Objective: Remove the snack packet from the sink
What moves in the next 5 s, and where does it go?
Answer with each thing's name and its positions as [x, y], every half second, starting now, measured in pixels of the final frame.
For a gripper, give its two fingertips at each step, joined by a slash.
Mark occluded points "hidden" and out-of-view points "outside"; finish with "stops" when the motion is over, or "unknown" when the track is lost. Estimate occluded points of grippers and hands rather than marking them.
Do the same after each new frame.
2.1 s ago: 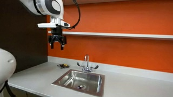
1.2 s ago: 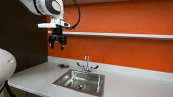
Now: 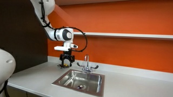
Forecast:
gripper: [71, 66]/[63, 65] [73, 72]/[66, 70] [75, 78]/[69, 75] [77, 82]/[70, 79] [77, 85]/[71, 82] [76, 88]/[70, 84] [76, 88]/[70, 84] [76, 88]/[70, 84] [75, 88]/[69, 85] [75, 89]/[69, 86] [74, 91]/[69, 87]

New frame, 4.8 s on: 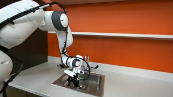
purple snack packet: [78, 88] [78, 88] [78, 88] [78, 88] [78, 88] [78, 88] [77, 86] [77, 85] [78, 82] [76, 76] [72, 72]
gripper: [74, 90]/[69, 87] [74, 91]/[69, 87] [76, 91]/[70, 87] [76, 91]/[71, 87] [76, 91]/[72, 88] [75, 91]/[73, 90] [75, 90]/[74, 89] [76, 87]/[75, 86] [77, 83]/[76, 82] [77, 77]/[75, 76] [73, 73]/[71, 73]

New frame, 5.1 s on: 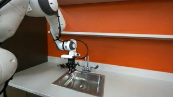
purple snack packet: [71, 72] [66, 69] [60, 69] [57, 71] [55, 73] [54, 74] stops
gripper: [72, 73]/[70, 72] [67, 70]/[64, 70] [62, 69]/[59, 69] [58, 70]/[55, 70] [56, 73]/[54, 73] [55, 74]/[53, 75] [55, 74]/[53, 75] [58, 73]/[51, 74] [62, 70]/[54, 72] [66, 72]/[58, 72] [70, 77]/[62, 76]

